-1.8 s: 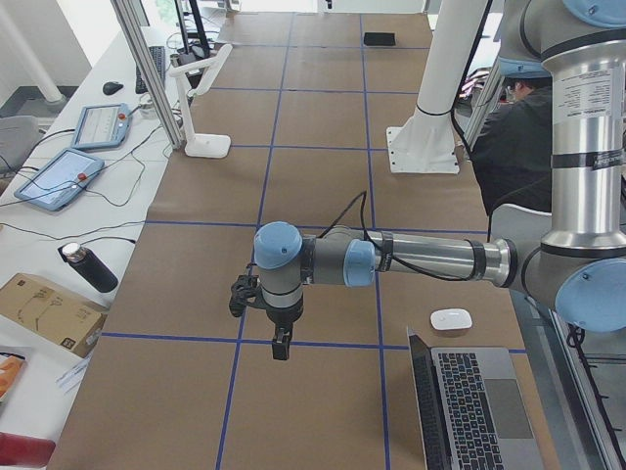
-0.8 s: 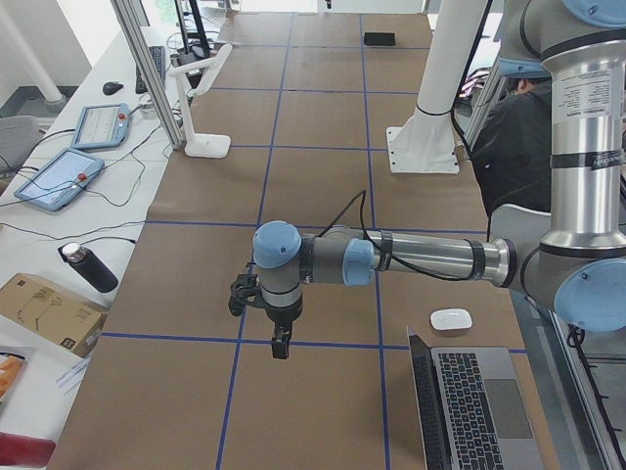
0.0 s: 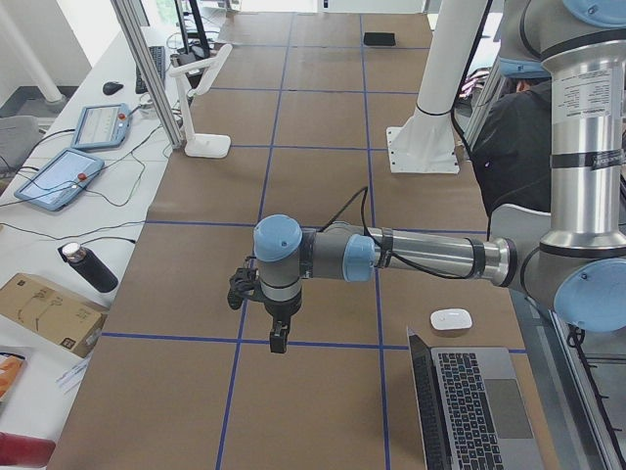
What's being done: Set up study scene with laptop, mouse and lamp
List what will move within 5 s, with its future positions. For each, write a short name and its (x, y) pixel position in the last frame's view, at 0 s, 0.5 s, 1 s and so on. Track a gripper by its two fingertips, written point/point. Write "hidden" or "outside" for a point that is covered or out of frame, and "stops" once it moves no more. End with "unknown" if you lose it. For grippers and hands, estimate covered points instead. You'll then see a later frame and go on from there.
robot's left gripper: (281, 349)/(289, 315) (281, 347)/(290, 313) (298, 365)/(296, 328) (340, 371)/(313, 339) (382, 362)/(341, 348) (415, 373)/(373, 367) (431, 389)/(389, 385) (439, 402)/(398, 400) (440, 403)/(399, 400) (442, 407)/(403, 405) (439, 409)/(417, 408)

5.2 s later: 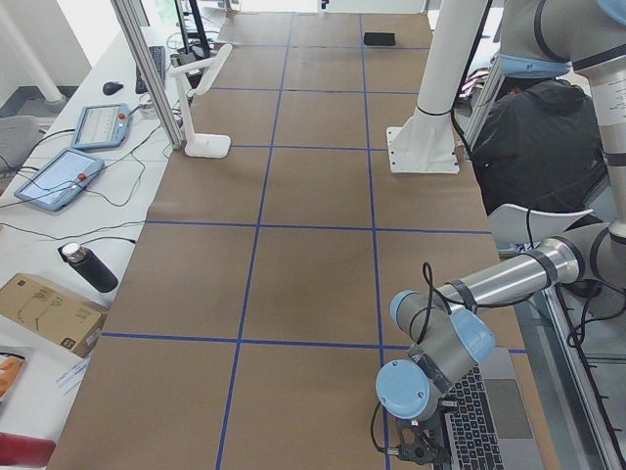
grey laptop: (471, 413) (455, 405) (439, 397) (408, 374) (362, 335) (324, 290) (313, 227) (314, 201) (318, 182) (317, 171) (314, 165)
robot's left gripper: (435, 409)/(423, 408) (426, 403)/(424, 403) (409, 381)/(407, 380) (373, 360)/(370, 360) (323, 318)/(321, 318) (290, 250)/(288, 250) (282, 188)/(280, 188) (290, 155)/(288, 155) (296, 147)/(295, 147) (294, 142)/(292, 142) (291, 137)/(290, 137)

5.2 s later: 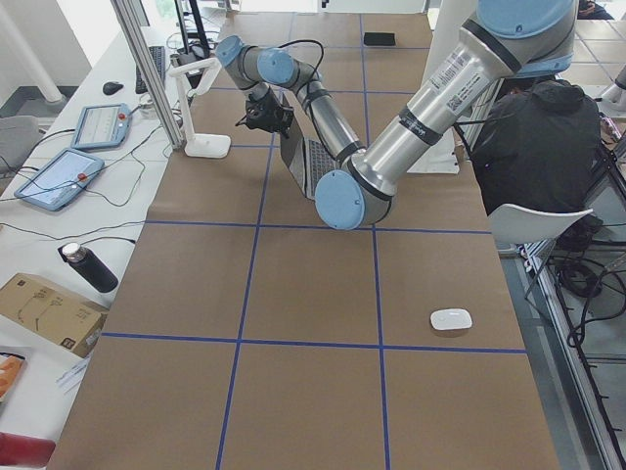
grey laptop: (313, 164) (311, 168) (310, 172) (308, 176) stops
robot's left gripper: (289, 138)/(287, 138) (279, 144)/(278, 145) (276, 151)/(275, 151) (277, 156)/(276, 156) (279, 154)/(274, 155) (285, 146)/(265, 150) (277, 144)/(253, 145) (268, 160)/(243, 156) (262, 169)/(238, 160) (268, 179)/(247, 165) (268, 180)/(249, 164)
robot's right gripper: (325, 9)/(328, 4) (325, 10)/(328, 4) (325, 10)/(328, 5) (324, 10)/(327, 5) (324, 10)/(327, 5) (324, 10)/(327, 5) (322, 9)/(324, 4) (322, 10)/(324, 6) (324, 14)/(325, 10) (337, 27)/(338, 24) (356, 31)/(352, 27)

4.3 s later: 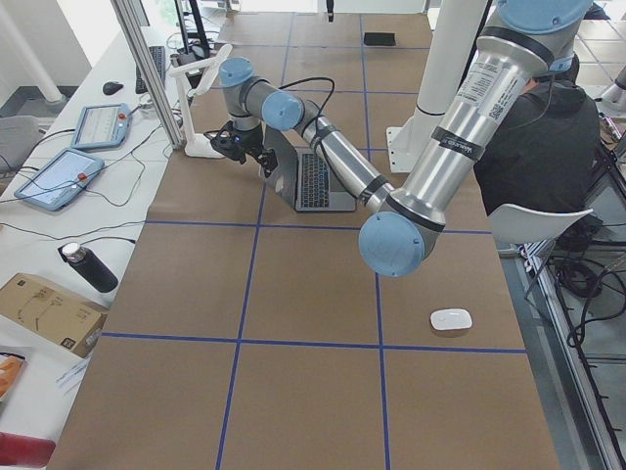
robot's left gripper: (268, 177)/(245, 164) (268, 180)/(248, 165) (270, 182)/(252, 166) (273, 180)/(256, 163) (275, 177)/(258, 160) stops
robot's right gripper: (332, 24)/(333, 21) (351, 29)/(348, 26) (361, 33)/(355, 32) (364, 36)/(357, 35) (366, 38)/(359, 38) (369, 38)/(361, 38) (371, 38)/(363, 38) (374, 37)/(367, 38) (375, 38)/(368, 38) (375, 39)/(371, 39) (373, 40)/(373, 40)

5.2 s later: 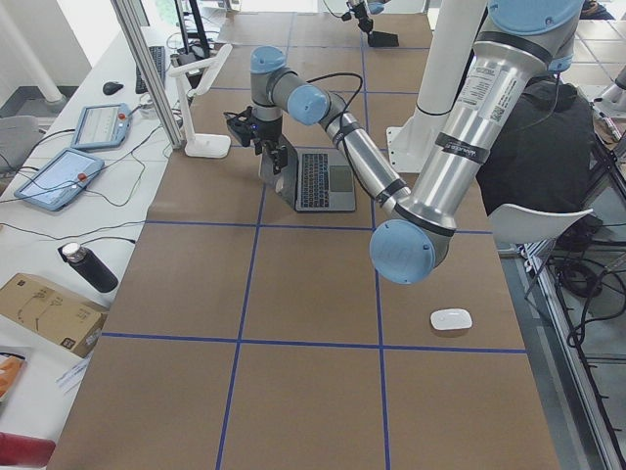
black mouse pad: (382, 39) (370, 38) (358, 37) (350, 44) (343, 52) (340, 66) (340, 85) (340, 104) (338, 117) (336, 121) (333, 126)
robot's left gripper: (276, 174)/(260, 156) (276, 175)/(260, 157) (278, 182)/(263, 164) (281, 203)/(271, 184) (283, 229)/(277, 208) (278, 246)/(276, 223) (277, 253)/(276, 229) (277, 257)/(275, 233) (276, 262)/(274, 238) (272, 267)/(271, 243) (271, 267)/(270, 243)
robot's right gripper: (373, 39)/(372, 39) (369, 34)/(369, 34) (360, 29)/(360, 29) (349, 27)/(349, 27) (339, 36)/(339, 36) (338, 62)/(338, 62) (339, 86)/(338, 86) (335, 102)/(335, 102) (329, 120)/(329, 120) (322, 128)/(322, 128) (318, 132)/(318, 132)

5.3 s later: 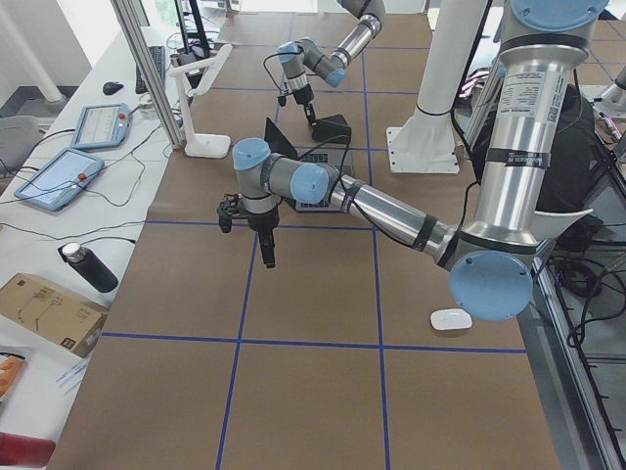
robot's left gripper: (271, 267)/(269, 243) (270, 266)/(269, 242) (270, 266)/(269, 242) (270, 266)/(269, 242) (270, 265)/(268, 242) (275, 268)/(274, 244) (304, 285)/(300, 259) (344, 306)/(337, 279) (381, 310)/(372, 283) (404, 314)/(394, 286) (420, 314)/(409, 288)
robot's right gripper: (317, 133)/(317, 133) (316, 133)/(316, 133) (315, 134)/(315, 132) (311, 132)/(310, 125) (301, 125)/(302, 118) (286, 109)/(288, 102) (274, 86)/(278, 79) (280, 69)/(282, 61) (293, 54)/(293, 46) (296, 45)/(296, 37) (298, 44)/(298, 36)

